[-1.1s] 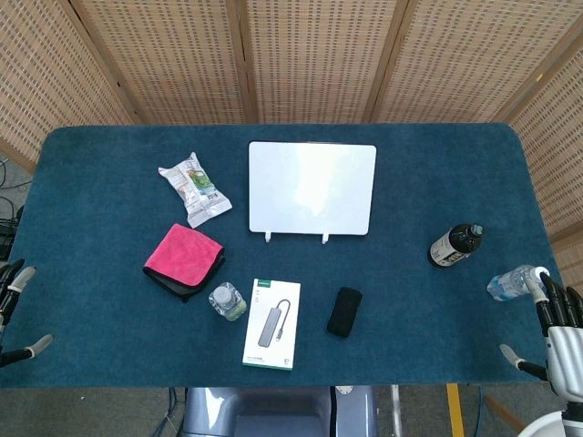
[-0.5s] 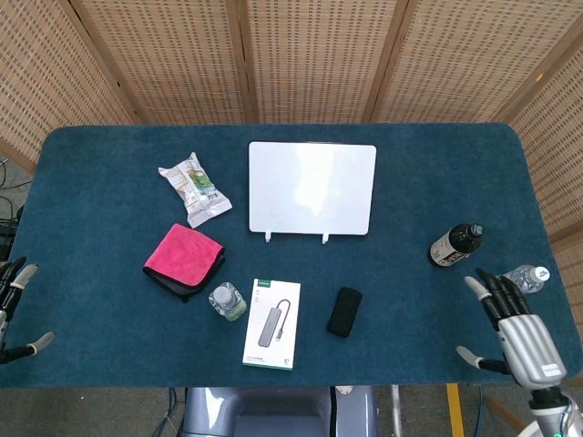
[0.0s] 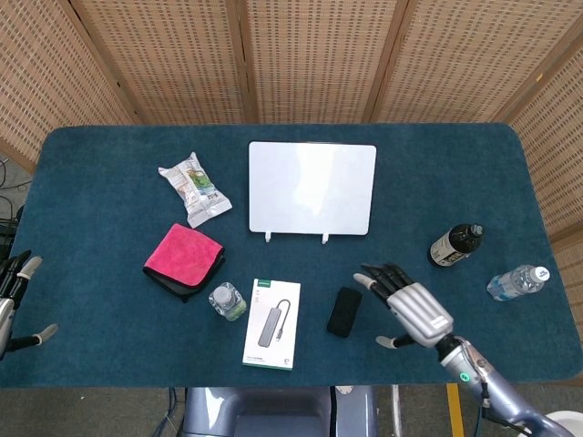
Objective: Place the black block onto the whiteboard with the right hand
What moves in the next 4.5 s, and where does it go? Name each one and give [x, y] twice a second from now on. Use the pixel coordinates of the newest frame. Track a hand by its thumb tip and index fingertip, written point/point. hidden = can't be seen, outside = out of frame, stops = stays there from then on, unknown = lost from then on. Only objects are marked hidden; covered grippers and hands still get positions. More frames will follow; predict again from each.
black block: [344, 311] [344, 311] [344, 311] [344, 311] [347, 289] [353, 195] [339, 181] [338, 194] [335, 204] [335, 204]
left robot hand: [56, 326]/[40, 259] [57, 324]/[42, 257] [57, 321]/[41, 253] [57, 321]/[41, 253] [57, 320]/[42, 252] [56, 316]/[40, 248] [51, 312]/[32, 245] [53, 311]/[34, 244] [55, 314]/[36, 246] [54, 316]/[37, 248]
right robot hand: [377, 340]/[355, 276] [367, 332]/[322, 295] [354, 328]/[313, 308] [350, 324]/[325, 318] [352, 300]/[324, 290] [354, 209]/[337, 180] [335, 198]/[315, 174] [332, 210]/[314, 185] [326, 208]/[305, 164] [354, 206]/[338, 161]

